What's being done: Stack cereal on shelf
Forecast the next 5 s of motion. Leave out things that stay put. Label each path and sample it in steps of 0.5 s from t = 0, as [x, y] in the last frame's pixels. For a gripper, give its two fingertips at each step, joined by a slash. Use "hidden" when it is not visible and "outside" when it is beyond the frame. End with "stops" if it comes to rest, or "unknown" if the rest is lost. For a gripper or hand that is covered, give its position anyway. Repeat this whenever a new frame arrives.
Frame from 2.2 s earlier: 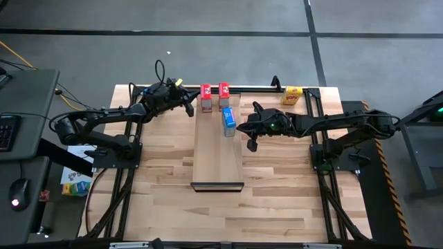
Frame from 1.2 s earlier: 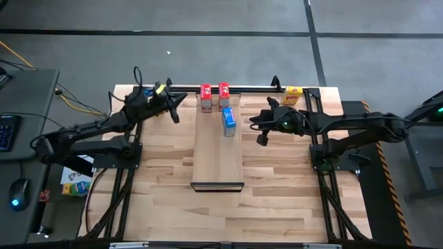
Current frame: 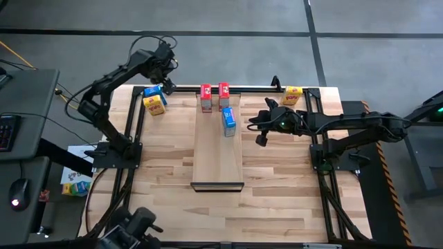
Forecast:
blue cereal box: [155, 95] [155, 95] [155, 95] [155, 96] [155, 96] [157, 90] [175, 91] [192, 108] [208, 123] stops
robot's left gripper: [156, 79]/[166, 88] [152, 82]/[160, 91] [153, 86]/[161, 95] [153, 86]/[160, 94] [153, 90]/[158, 96] [156, 86]/[158, 88] [170, 79]/[173, 82] [180, 107]/[182, 111] [202, 122]/[202, 127] [204, 123]/[204, 128] [205, 119]/[205, 130]

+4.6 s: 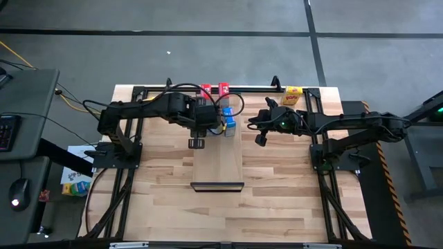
robot's left gripper: [204, 121]/[204, 129] [204, 118]/[204, 130] [197, 110]/[198, 122] [189, 102]/[193, 109] [205, 133]/[205, 133] [208, 129]/[208, 129] [204, 128]/[204, 128] [199, 120]/[199, 120] [202, 115]/[202, 115] [204, 114]/[204, 114] [190, 108]/[190, 108]
robot's right gripper: [249, 120]/[249, 120] [249, 120]/[249, 120] [249, 121]/[249, 121] [249, 123]/[249, 123] [249, 122]/[249, 122] [249, 122]/[249, 122] [249, 122]/[249, 122] [249, 122]/[249, 122] [249, 122]/[249, 122] [249, 122]/[249, 122] [259, 105]/[259, 105]

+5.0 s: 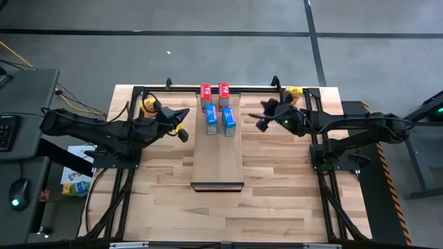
yellow cereal box: [291, 95] [291, 95] [291, 96] [292, 96] [292, 96] [291, 101] [288, 111] [285, 121] [279, 138] [257, 140] [239, 148]
robot's right gripper: [260, 103]/[260, 103] [282, 82]/[289, 77] [289, 90]/[296, 83] [292, 95]/[296, 86] [291, 96]/[294, 87] [290, 99]/[293, 93] [295, 103]/[296, 100] [286, 114]/[287, 111] [284, 137]/[285, 133] [263, 137]/[264, 133] [247, 147]/[248, 143]

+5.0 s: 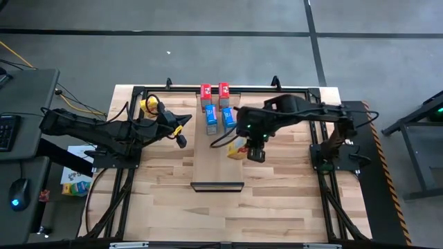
robot's right gripper: [247, 146]/[248, 142] [246, 149]/[246, 145] [242, 149]/[242, 144] [241, 150]/[242, 145] [239, 151]/[240, 144] [237, 153]/[237, 142] [237, 153]/[235, 142] [248, 143]/[246, 131] [255, 138]/[253, 125] [259, 134]/[258, 122] [261, 134]/[260, 122]

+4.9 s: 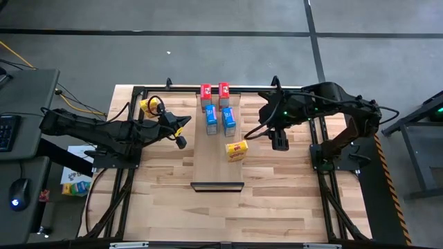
yellow cereal box: [237, 151] [237, 151] [237, 151] [237, 151] [237, 151] [237, 151] [237, 151] [233, 151] [227, 151] stops
robot's left gripper: [191, 117]/[191, 117] [191, 117]/[191, 117] [191, 116]/[191, 116] [191, 116]/[191, 116] [192, 118]/[192, 118] [192, 118]/[192, 118] [192, 117]/[192, 117] [192, 117]/[192, 117] [192, 118]/[192, 118] [196, 126]/[196, 126] [211, 142]/[211, 142]
robot's right gripper: [260, 134]/[260, 122] [267, 137]/[267, 126] [286, 131]/[287, 122] [262, 137]/[262, 137] [248, 139]/[248, 139] [251, 154]/[251, 154] [248, 150]/[248, 150] [244, 155]/[244, 155] [235, 161]/[235, 161] [237, 169]/[237, 169] [241, 152]/[241, 152]

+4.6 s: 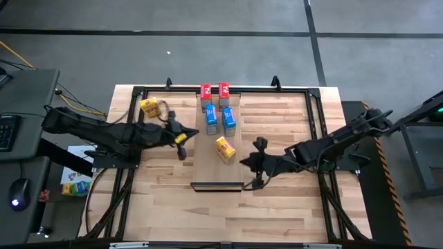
robot's left gripper: [198, 130]/[198, 130] [212, 143]/[212, 143] [216, 150]/[216, 150] [220, 145]/[220, 145] [222, 146]/[222, 146] [198, 130]/[198, 130] [185, 124]/[185, 124] [186, 121]/[186, 121] [172, 99]/[175, 103] [147, 90]/[158, 99] [147, 94]/[158, 103]
robot's right gripper: [240, 162]/[240, 162] [241, 151]/[241, 151] [237, 151]/[237, 151] [237, 153]/[237, 153] [237, 152]/[237, 152] [251, 148]/[251, 148] [276, 140]/[276, 140] [280, 132]/[280, 132] stops

